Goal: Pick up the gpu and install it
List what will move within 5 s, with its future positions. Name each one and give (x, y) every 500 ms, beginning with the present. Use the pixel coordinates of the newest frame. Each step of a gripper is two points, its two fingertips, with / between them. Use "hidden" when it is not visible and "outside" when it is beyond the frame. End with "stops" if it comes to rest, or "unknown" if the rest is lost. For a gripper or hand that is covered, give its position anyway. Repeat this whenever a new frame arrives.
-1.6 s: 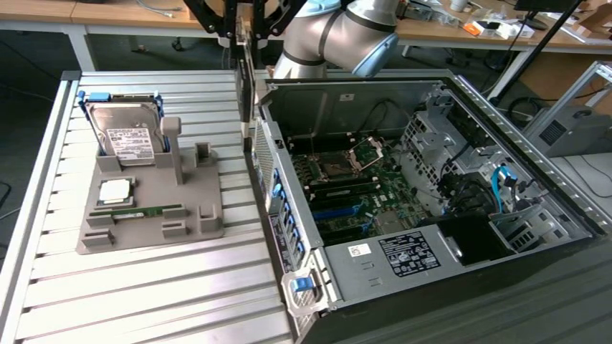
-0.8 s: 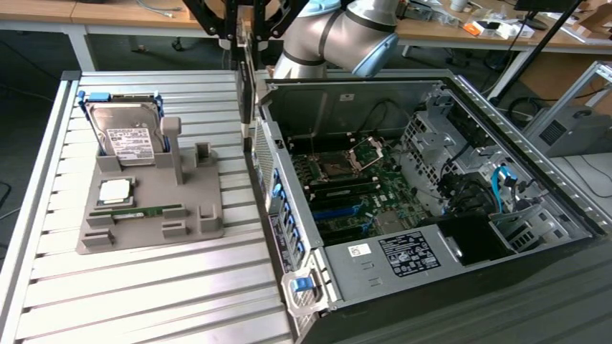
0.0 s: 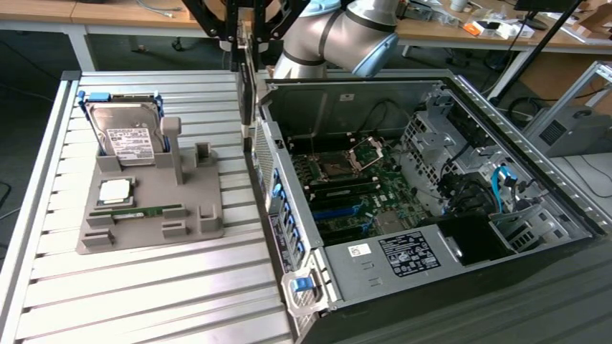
gripper: (251, 66)/(236, 65) (251, 67)/(237, 67) (251, 68)/(237, 67) (252, 69)/(237, 68) (252, 70)/(238, 70) (252, 71)/(238, 71) (253, 73)/(239, 72) (253, 74)/(240, 74) stops

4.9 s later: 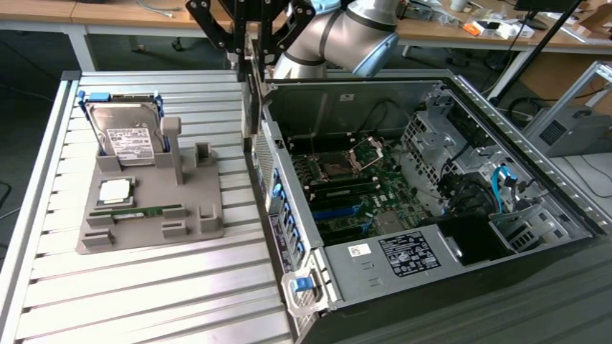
graphics card: (253, 86) (255, 87) (257, 88) (258, 89) (259, 90) (260, 91) (261, 92) stops
gripper: (257, 76)/(243, 76) (259, 77)/(245, 77) (261, 78)/(247, 78) (261, 79)/(248, 79) (262, 80)/(249, 80) (263, 81)/(249, 81) (263, 82)/(250, 82) stops

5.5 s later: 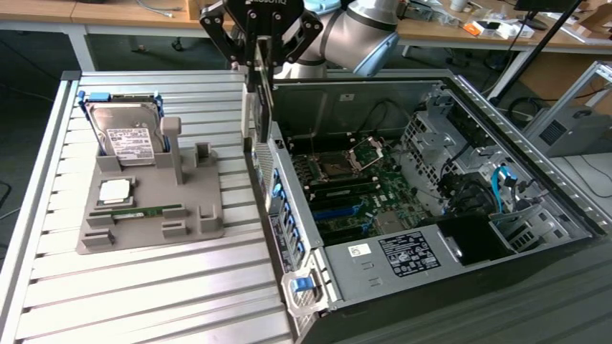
graphics card: (263, 96) (263, 96) (264, 98) (265, 99) (265, 100) (266, 101) (266, 101) (267, 102) (269, 103) (274, 104) (284, 106)
gripper: (265, 86)/(252, 86) (266, 87)/(252, 87) (266, 88)/(253, 88) (266, 89)/(253, 89) (267, 90)/(254, 90) (267, 91)/(254, 91) (268, 92)/(255, 92) (269, 93)/(256, 93) (271, 93)/(258, 93) (277, 93)/(264, 93) (286, 94)/(274, 94)

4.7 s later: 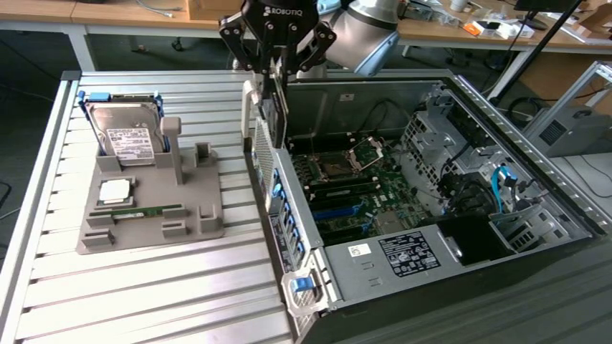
graphics card: (276, 104) (289, 107) (297, 109) (299, 110) (301, 111) (302, 112) (304, 113) stops
gripper: (280, 93)/(267, 93) (291, 95)/(278, 95) (302, 98)/(290, 99) (303, 99)/(291, 99) (304, 100)/(292, 100) (305, 101)/(293, 101) (306, 101)/(294, 101) stops

